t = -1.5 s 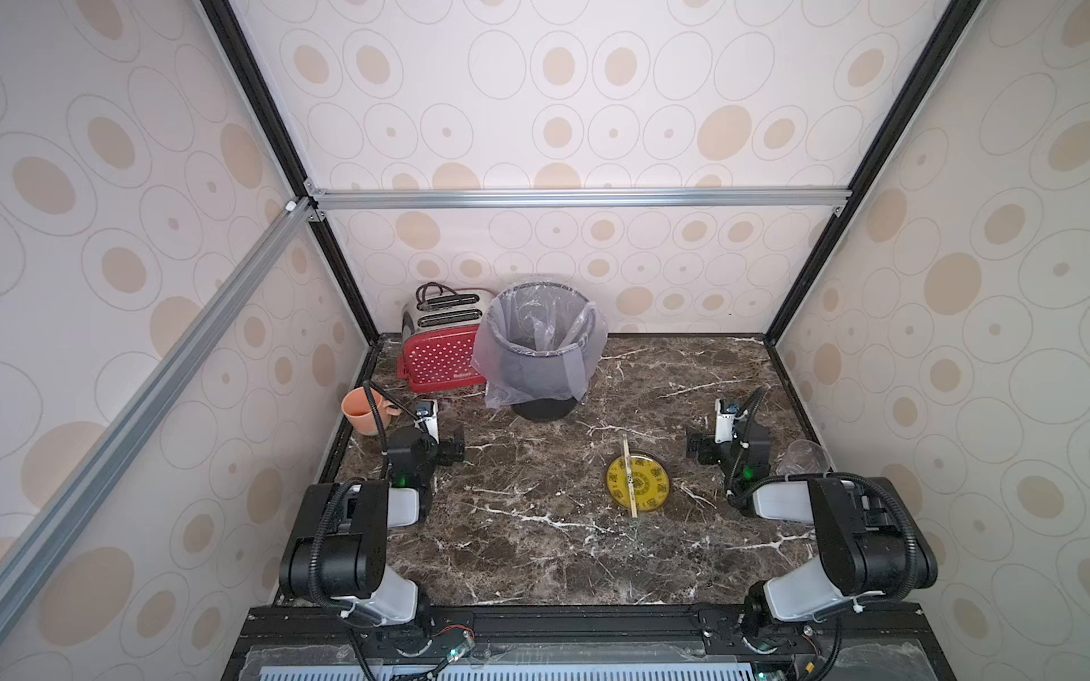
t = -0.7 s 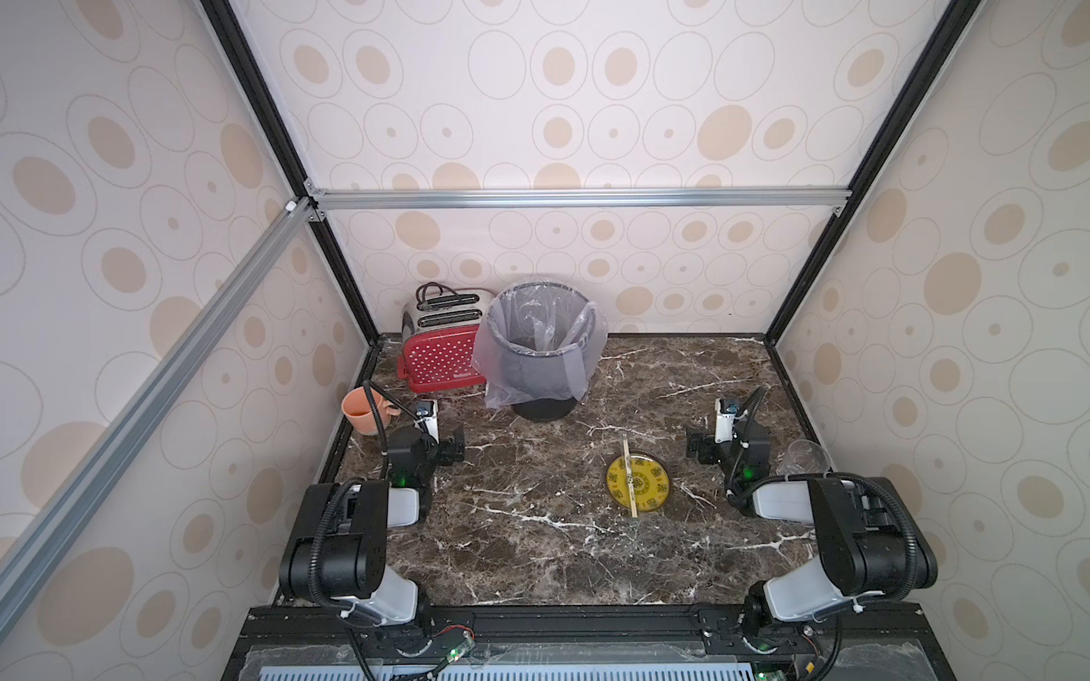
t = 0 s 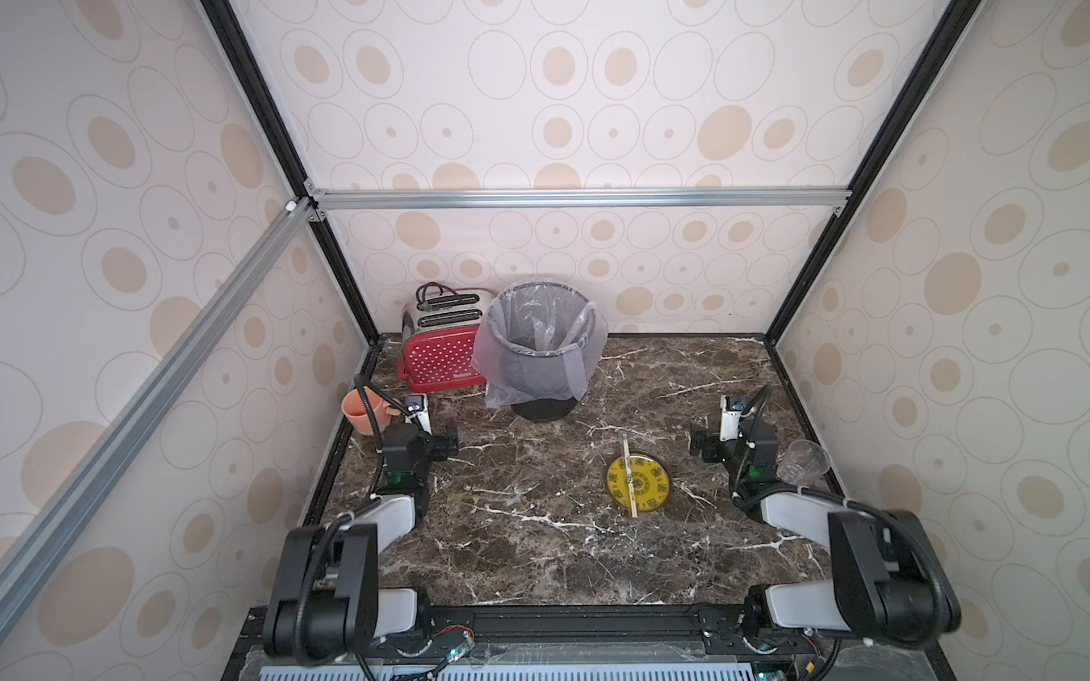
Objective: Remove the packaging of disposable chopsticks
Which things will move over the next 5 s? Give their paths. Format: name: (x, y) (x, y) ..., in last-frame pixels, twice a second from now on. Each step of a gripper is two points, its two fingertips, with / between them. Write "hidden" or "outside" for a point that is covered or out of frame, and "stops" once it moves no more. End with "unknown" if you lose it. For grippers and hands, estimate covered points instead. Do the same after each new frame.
wooden disposable chopsticks: (630, 478) (630, 478) (630, 478) (631, 478) (634, 477) (630, 453) (598, 400) (594, 393) stops
clear plastic chopstick wrapper: (630, 478) (630, 478) (630, 478) (631, 478) (634, 477) (630, 455) (598, 402) (594, 396) stops
robot's left gripper: (410, 421)/(452, 418) (431, 426)/(464, 413) (461, 438)/(488, 428) (510, 439)/(532, 442) (511, 439)/(534, 442) (515, 423)/(538, 427) (555, 351)/(571, 355) (569, 331)/(583, 336) (579, 339)/(586, 342) stops
robot's right gripper: (693, 423)/(733, 423) (682, 432)/(699, 436) (631, 476)/(644, 476) (627, 481)/(637, 481) (629, 486)/(633, 486) (627, 463)/(628, 463) (592, 414)/(593, 414) (585, 406)/(586, 406) stops

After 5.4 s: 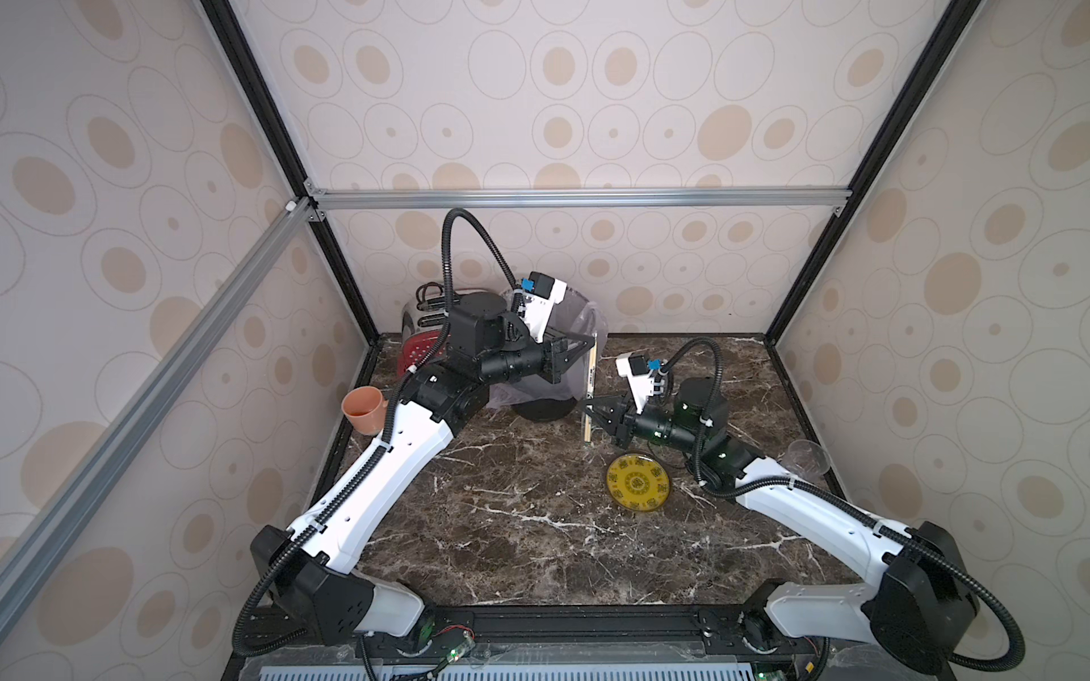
wooden disposable chopsticks: (591, 386) (596, 356) (593, 361) (591, 366) (588, 373) stops
clear plastic chopstick wrapper: (591, 390) (596, 358) (593, 364) (591, 369) (588, 375) stops
robot's left gripper: (594, 342)/(594, 342) (590, 354)/(590, 354) (578, 316)/(599, 324) (593, 309)/(604, 313) (594, 308)/(601, 311) (589, 315)/(596, 317) (591, 316)/(591, 316) (591, 331)/(591, 331) (581, 308)/(597, 313) (593, 314)/(599, 316) (595, 315)/(595, 315)
robot's right gripper: (580, 402)/(581, 402) (582, 370)/(583, 370) (580, 376)/(581, 375) (579, 382)/(579, 381) stops

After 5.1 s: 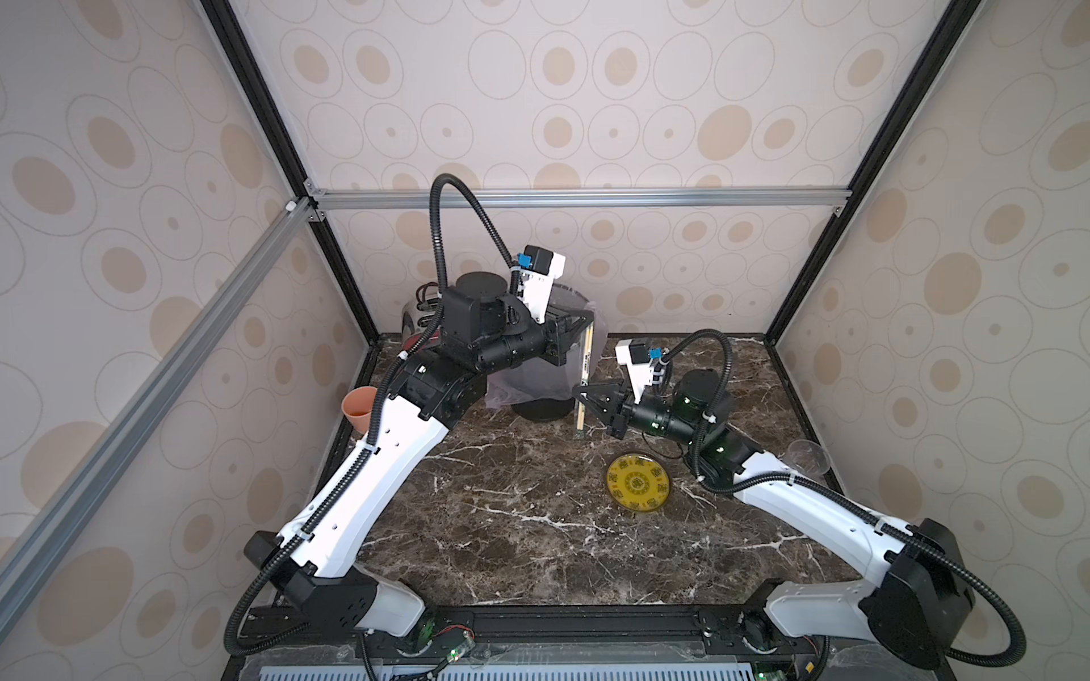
wooden disposable chopsticks: (584, 373) (579, 368) (586, 348) (590, 335) (583, 348) (579, 354) (579, 358) stops
clear plastic chopstick wrapper: (584, 376) (579, 371) (586, 350) (590, 337) (583, 350) (577, 358) (577, 361) stops
robot's left gripper: (592, 317)/(592, 317) (591, 312)/(591, 312) (596, 316)/(596, 316) (608, 342)/(609, 342) (581, 300)/(601, 304) (574, 302)/(596, 305) (581, 298)/(592, 299) (580, 295)/(597, 297) (582, 299)/(591, 300) stops
robot's right gripper: (574, 389)/(575, 388) (567, 382)/(567, 382) (566, 367)/(566, 367) (574, 345)/(575, 345) (569, 363)/(569, 362) (565, 370)/(566, 370) stops

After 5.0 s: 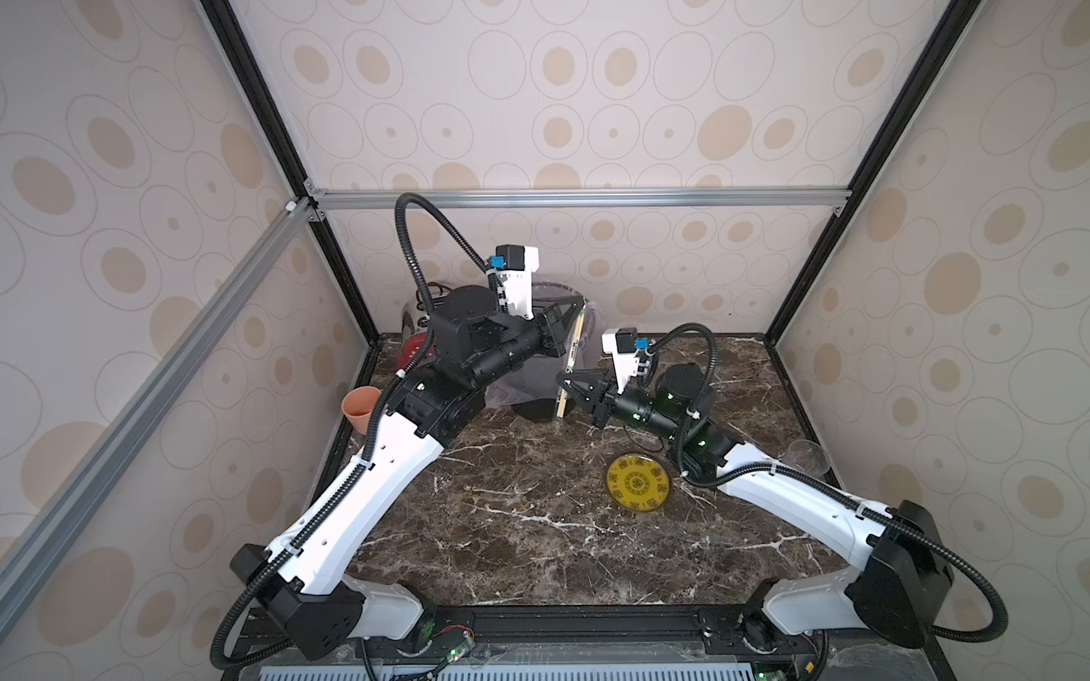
wooden disposable chopsticks: (572, 361) (564, 351) (571, 341) (579, 328) (576, 335) (570, 347) (564, 352) (558, 349) (554, 348) stops
clear plastic chopstick wrapper: (571, 364) (562, 356) (564, 354) (567, 352) (564, 360) (560, 370) (558, 375) (557, 376) stops
robot's left gripper: (583, 302)/(583, 302) (583, 293)/(583, 293) (584, 331)/(584, 331) (580, 342)/(580, 342) (558, 362)/(570, 363) (529, 333)/(553, 335) (558, 338)/(576, 341) (566, 339)/(568, 340) (562, 338)/(564, 339) stops
robot's right gripper: (560, 374)/(560, 374) (549, 361)/(550, 361) (557, 347)/(557, 346) (564, 340)/(565, 340) (562, 347)/(563, 347) (555, 361)/(556, 360) (549, 370)/(550, 369) (547, 368)/(547, 367) (544, 367)/(544, 366) (540, 398)/(543, 390) (542, 397)/(542, 397)

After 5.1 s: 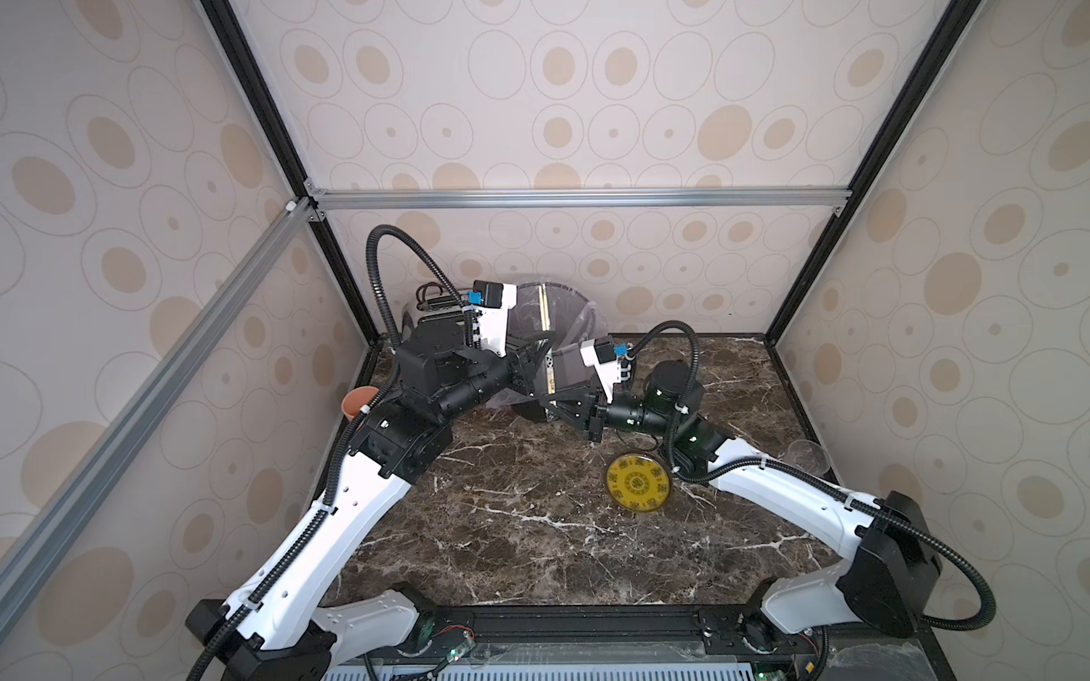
wooden disposable chopsticks: (548, 349) (550, 340) (556, 321) (556, 321) (554, 322) (553, 320) (552, 327) (551, 330) stops
clear plastic chopstick wrapper: (550, 378) (551, 370) (555, 352) (554, 352) (553, 359) (552, 366) (550, 376) stops
robot's left gripper: (556, 337)/(557, 337) (557, 350)/(567, 353) (550, 359)/(569, 364) (553, 346)/(553, 346) (560, 374)/(560, 374) (559, 399)/(560, 399) (518, 343)/(550, 350) (543, 312)/(555, 313) (557, 311)/(557, 311) (552, 305)/(553, 305) (551, 303)/(552, 304)
robot's right gripper: (542, 397)/(543, 397) (543, 382)/(544, 381) (546, 372)/(547, 371) (546, 371)/(547, 371) (543, 374)/(544, 374) (544, 367)/(544, 367) (543, 375)/(544, 374) (544, 379)/(545, 379) (541, 384)/(541, 384) (542, 405)/(548, 395) (550, 397)/(557, 385)

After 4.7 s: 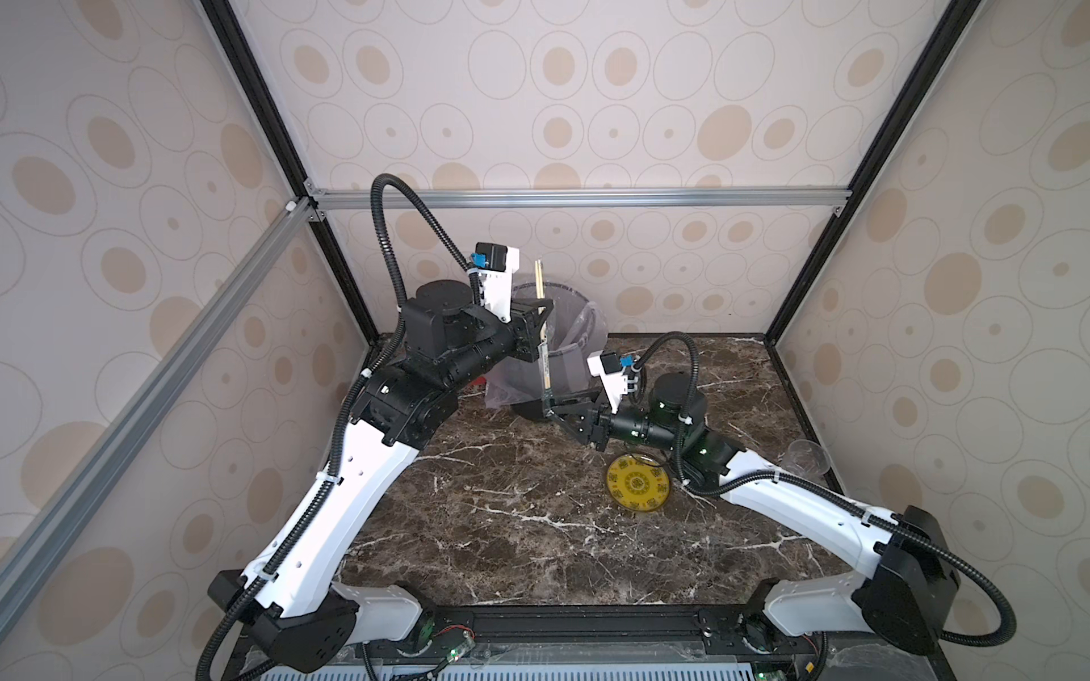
wooden disposable chopsticks: (543, 325) (548, 342) (557, 360) (563, 369) (565, 371) (565, 371) (565, 374) (567, 375) (561, 371) (556, 365) (556, 359)
clear plastic chopstick wrapper: (547, 375) (543, 381) (552, 390) (558, 399) (560, 405) (559, 405) (559, 407) (560, 408) (555, 403) (552, 396) (553, 392)
robot's left gripper: (549, 303)/(550, 303) (559, 319)/(559, 319) (571, 348)/(572, 349) (575, 352)/(576, 352) (578, 354)/(579, 354) (578, 355)/(579, 355) (579, 360)/(580, 360) (580, 361)/(581, 361) (575, 359)/(575, 360) (567, 346)/(567, 346) (567, 340)/(568, 340)
robot's right gripper: (549, 411)/(556, 401) (569, 357)/(577, 348) (572, 317)/(575, 310) (572, 322)/(573, 315) (575, 319)/(575, 316) (580, 316)/(580, 316) (586, 320)/(584, 313) (579, 315)/(579, 314) (579, 317)/(579, 317) (585, 347)/(585, 347) (576, 378)/(577, 371)

